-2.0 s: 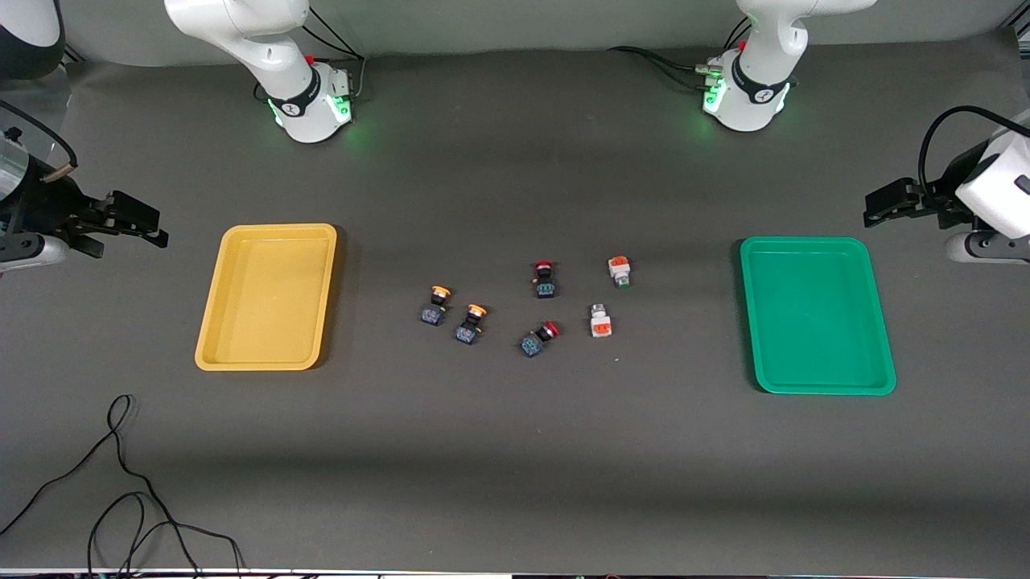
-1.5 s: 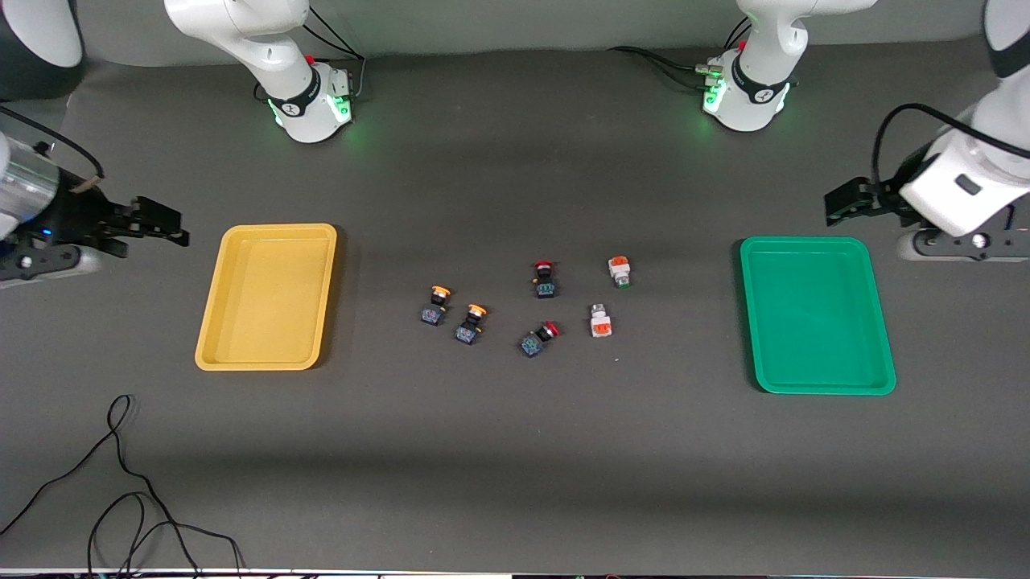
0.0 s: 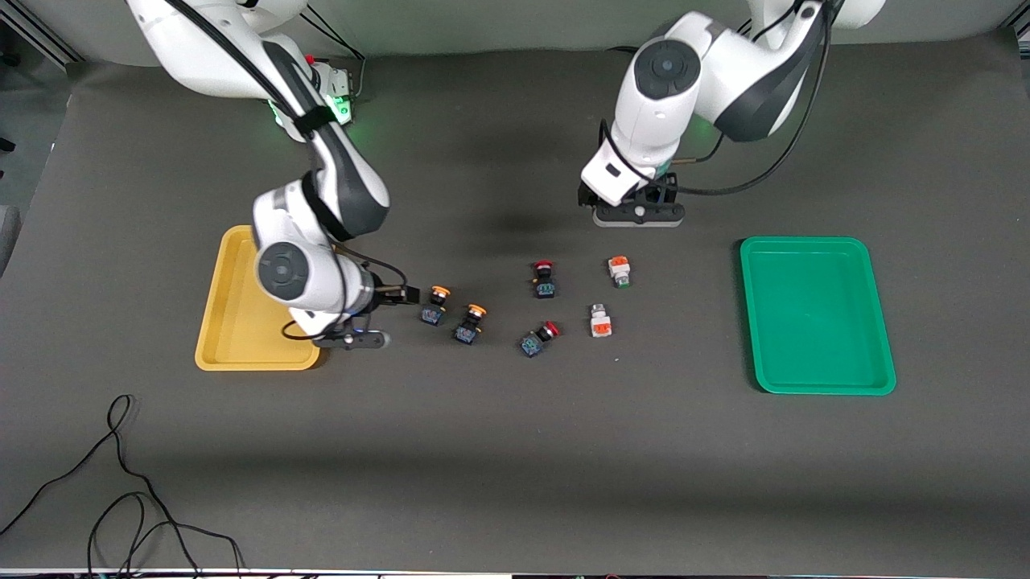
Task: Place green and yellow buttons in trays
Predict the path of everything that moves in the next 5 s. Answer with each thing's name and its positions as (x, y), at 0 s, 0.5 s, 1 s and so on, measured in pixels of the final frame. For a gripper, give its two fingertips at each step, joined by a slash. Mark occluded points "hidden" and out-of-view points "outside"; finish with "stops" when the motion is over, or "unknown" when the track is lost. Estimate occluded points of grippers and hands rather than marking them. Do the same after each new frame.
yellow-capped black button: (435, 304) (435, 304) (436, 305) (438, 306) (397, 304) (292, 297) (191, 290) (210, 313) (227, 333) stops
green button with white-orange body: (618, 270) (618, 270) hidden hidden hidden hidden (820, 295) (803, 301) (787, 307) stops
robot's left gripper: (596, 211)/(646, 210) (602, 240)/(645, 238) (604, 268)/(644, 264) (613, 274)/(634, 270) (614, 281)/(631, 277) (692, 295)/(712, 291) (811, 295)/(832, 294) (783, 310)/(802, 309) (785, 311)/(830, 312) (853, 322)/(911, 323) (738, 326)/(793, 324)
robot's right gripper: (366, 299)/(409, 300) (390, 315)/(431, 318) (415, 309)/(454, 313) (424, 312)/(452, 315) (424, 323)/(442, 325) (317, 314)/(339, 316) (178, 302)/(200, 302) (196, 322)/(214, 321) (214, 338)/(237, 336) (180, 349)/(220, 344) (124, 346)/(170, 335)

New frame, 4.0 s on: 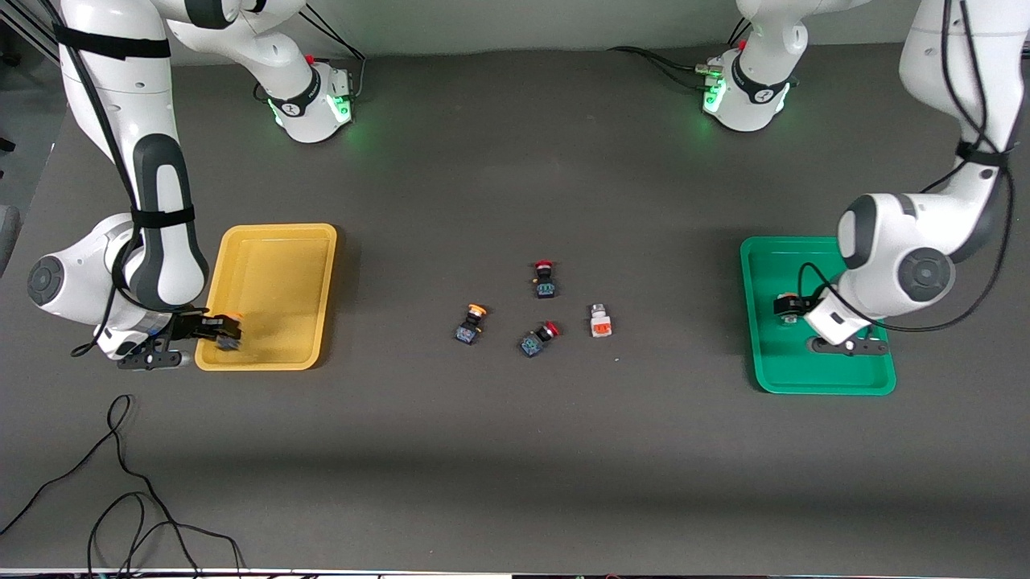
yellow-capped black button: (470, 323) (470, 323) (470, 323) (470, 323) (470, 323) (470, 323) (472, 323) (463, 322) (412, 315) (362, 308) (321, 309)
green button with white-orange body: (600, 320) (600, 320) (600, 320) (600, 320) (600, 320) hidden hidden hidden hidden hidden (866, 317)
robot's left gripper: (782, 312)/(824, 313) (852, 320)/(909, 321) (757, 327)/(813, 325) (623, 311)/(673, 302) (586, 319)/(631, 309) (585, 322)/(625, 313) (597, 324)/(615, 319) (647, 320)/(667, 313) (778, 308)/(801, 303) (898, 312)/(922, 311) (836, 311)/(855, 312)
robot's right gripper: (216, 336)/(236, 334) (185, 348)/(225, 343) (128, 347)/(173, 336) (153, 313)/(206, 307) (278, 259)/(334, 263) (386, 289)/(434, 301) (435, 315)/(475, 331) (447, 325)/(483, 338) (460, 331)/(477, 337) (408, 324)/(427, 330) (250, 310)/(271, 311)

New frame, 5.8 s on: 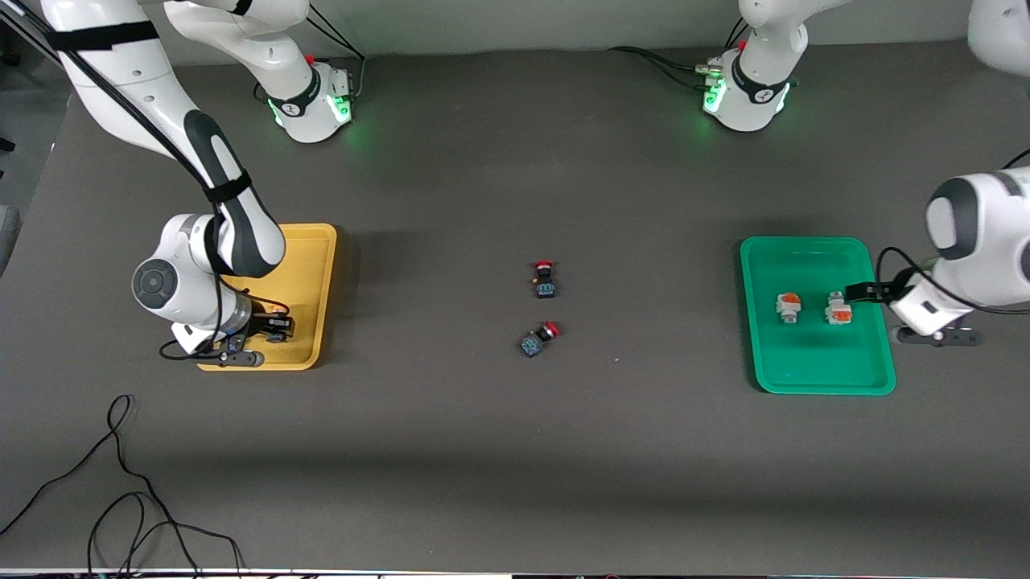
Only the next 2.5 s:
robot's left gripper: (853, 297)/(901, 298) (921, 247)/(982, 251) (936, 206)/(1007, 214) (889, 199)/(961, 205) stops
robot's right gripper: (271, 332)/(289, 333) (238, 325)/(280, 326) (161, 280)/(212, 277) (140, 249)/(193, 246) (123, 213)/(180, 209) (110, 215)/(167, 212)

